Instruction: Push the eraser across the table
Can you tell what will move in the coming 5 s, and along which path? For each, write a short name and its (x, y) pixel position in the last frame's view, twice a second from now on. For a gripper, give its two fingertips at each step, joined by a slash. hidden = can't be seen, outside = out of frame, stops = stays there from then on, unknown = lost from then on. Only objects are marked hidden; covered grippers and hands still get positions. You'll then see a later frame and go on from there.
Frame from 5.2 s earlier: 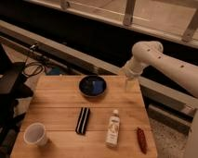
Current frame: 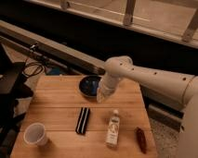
black eraser with white stripes: (83, 121) (82, 121) (81, 121) (79, 121) (78, 122) (77, 122) (76, 122) (75, 122) stops
robot's right gripper: (99, 102)/(99, 101) (94, 103)/(93, 102) (93, 103)/(93, 102) (93, 107)/(92, 106) (92, 116)/(92, 115) (92, 126)/(87, 119) (85, 123)/(84, 121) (82, 123)/(81, 122) (80, 123)/(80, 122) (80, 123)/(79, 122) (81, 120)/(80, 120)

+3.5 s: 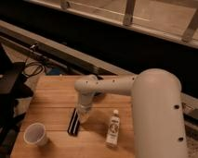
black eraser with white stripes: (75, 122) (74, 122) (73, 122) (73, 122) (73, 122) (72, 122) (66, 123) stops
robot's right gripper: (82, 123)/(81, 122) (80, 123)/(80, 122) (80, 123)/(79, 122) (81, 120)/(80, 120) (85, 120)/(84, 119) (79, 123)/(78, 122) (73, 123)/(72, 123) (62, 119)/(61, 118) (57, 118)/(56, 117) (73, 118)/(72, 117) (81, 122)/(80, 121)

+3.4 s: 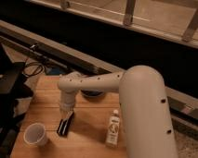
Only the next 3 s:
black eraser with white stripes: (66, 123) (66, 123) (66, 123) (65, 123) (65, 123) (59, 123) (55, 123)
robot's right gripper: (65, 120)/(64, 119) (56, 118)/(55, 117) (70, 118)/(69, 117) (81, 122)/(81, 121) (74, 122)/(73, 121) (65, 123)/(64, 122) (59, 122)/(58, 121)

